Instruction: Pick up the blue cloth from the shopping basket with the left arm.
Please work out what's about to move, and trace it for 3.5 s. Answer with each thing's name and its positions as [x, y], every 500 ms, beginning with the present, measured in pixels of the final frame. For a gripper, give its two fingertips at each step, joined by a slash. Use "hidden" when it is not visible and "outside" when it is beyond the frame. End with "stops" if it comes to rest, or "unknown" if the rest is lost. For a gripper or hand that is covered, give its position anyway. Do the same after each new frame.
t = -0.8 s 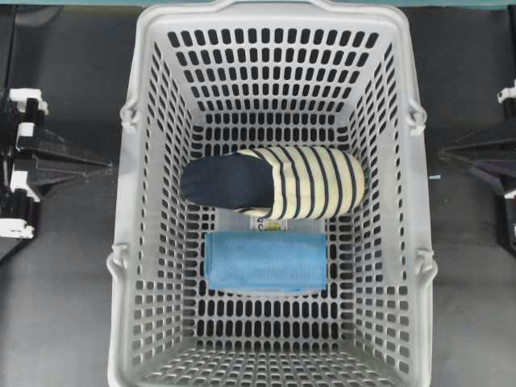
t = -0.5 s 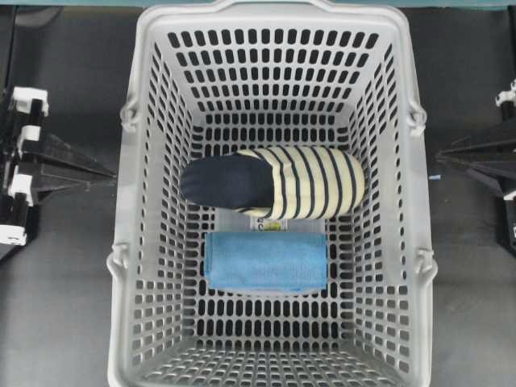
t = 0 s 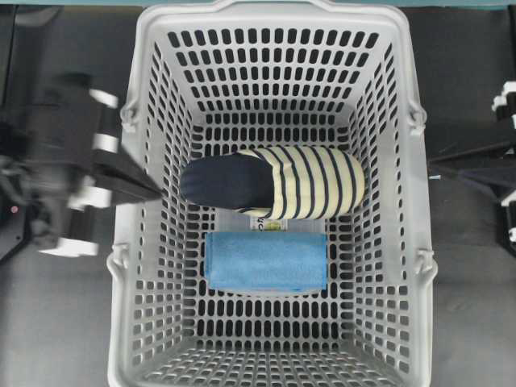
blue cloth: [266, 261] [266, 261] [266, 261] [266, 262] [260, 260] [261, 255] [252, 241] [248, 228]
robot's left gripper: [176, 187]/[175, 194] [241, 184]/[236, 228] [295, 210]/[287, 271] [294, 231]/[287, 287] [276, 242]/[273, 276] [289, 251]/[287, 265] [285, 231]/[283, 249] [284, 217]/[282, 235]
robot's right gripper: [442, 180]/[440, 162] [442, 211]/[437, 152] stops

